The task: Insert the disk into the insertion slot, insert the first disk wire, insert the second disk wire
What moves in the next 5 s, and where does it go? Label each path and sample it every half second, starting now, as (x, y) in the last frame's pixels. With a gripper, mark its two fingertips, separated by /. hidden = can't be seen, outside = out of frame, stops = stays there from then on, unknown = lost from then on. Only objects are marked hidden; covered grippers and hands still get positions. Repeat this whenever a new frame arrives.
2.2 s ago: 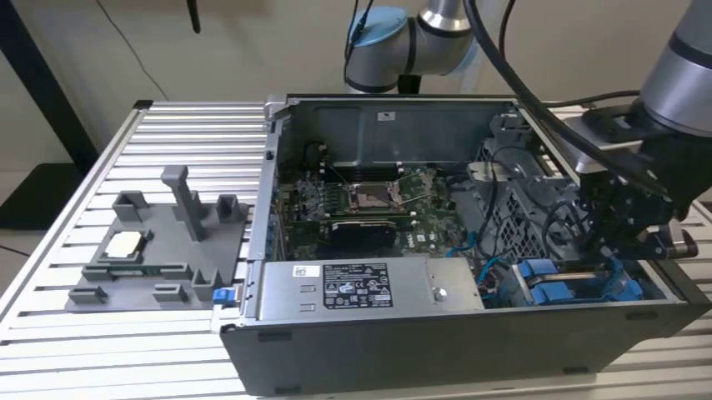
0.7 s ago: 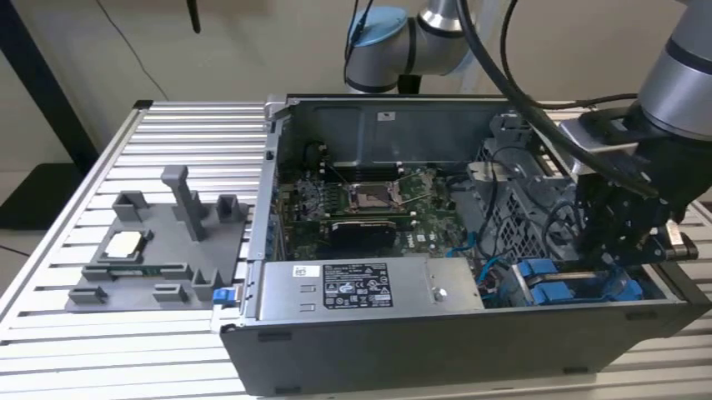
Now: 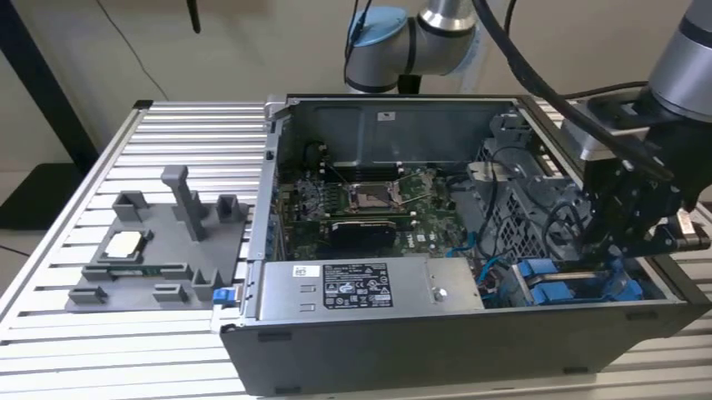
gripper: (591, 241)/(603, 259) (594, 237)/(606, 254) (599, 230)/(612, 247) (603, 225)/(616, 243) (604, 225)/(618, 243) (609, 225)/(622, 243) (614, 225)/(628, 242) (620, 225)/(634, 242) (624, 221)/(638, 238) stops

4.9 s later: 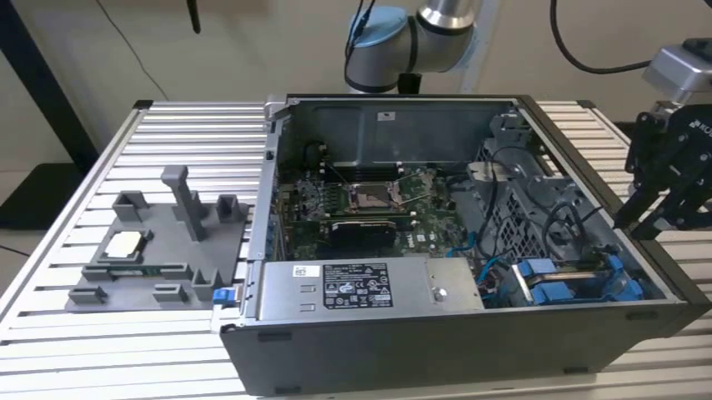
gripper: (626, 219)/(641, 236) (627, 216)/(641, 234) (625, 213)/(638, 231) (621, 210)/(634, 228) (619, 208)/(630, 226) (618, 208)/(627, 223) (619, 211)/(626, 221) stops

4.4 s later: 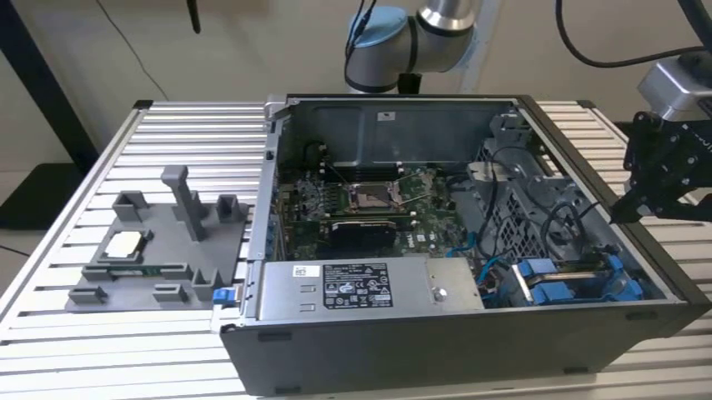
black disk wire: (580, 218) (578, 216) (576, 214) (575, 213) (573, 211) (564, 211) (556, 211) (550, 211) stops
gripper: (621, 214)/(624, 218) (621, 213)/(624, 218) (621, 210)/(624, 215) (620, 206)/(623, 210) (613, 205)/(616, 210) (600, 205)/(603, 210) (586, 206)/(589, 210) (573, 206)/(576, 210) stops

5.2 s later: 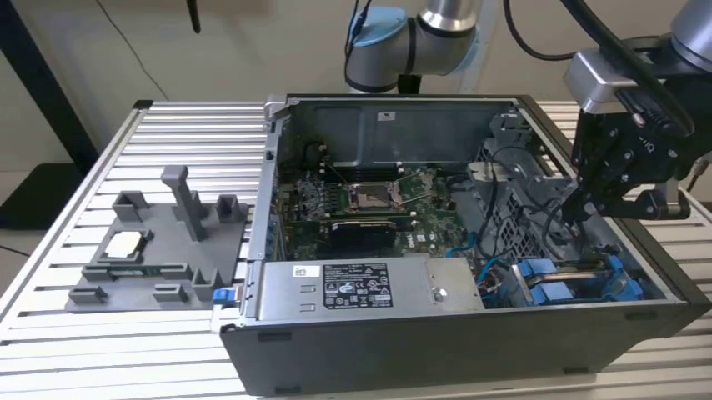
black disk wire: (547, 211) (548, 214) (549, 217) (550, 219) (551, 222) (552, 224) stops
gripper: (571, 211)/(574, 216) (573, 216)/(575, 221) (574, 223)/(577, 228) (576, 229)/(578, 233) (576, 234)/(578, 239) (579, 240)/(581, 245) (582, 245)/(584, 250) (582, 249)/(584, 254) stops

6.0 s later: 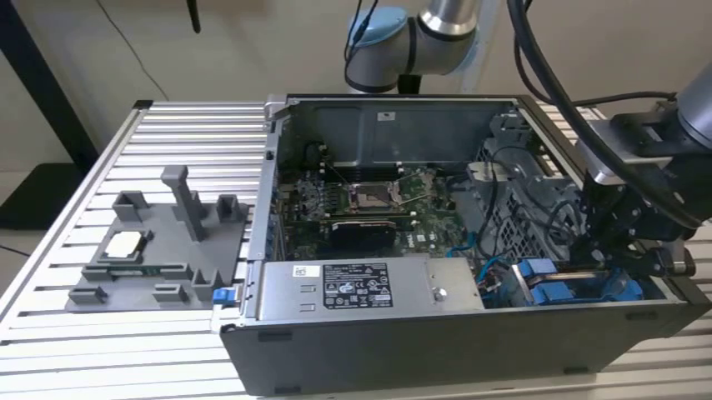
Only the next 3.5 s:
gripper: (580, 254)/(583, 259) (579, 254)/(582, 259) (578, 255)/(581, 260) (576, 257)/(579, 262) (575, 255)/(580, 265) (577, 245)/(586, 262) (580, 239)/(589, 256) (584, 233)/(593, 251)

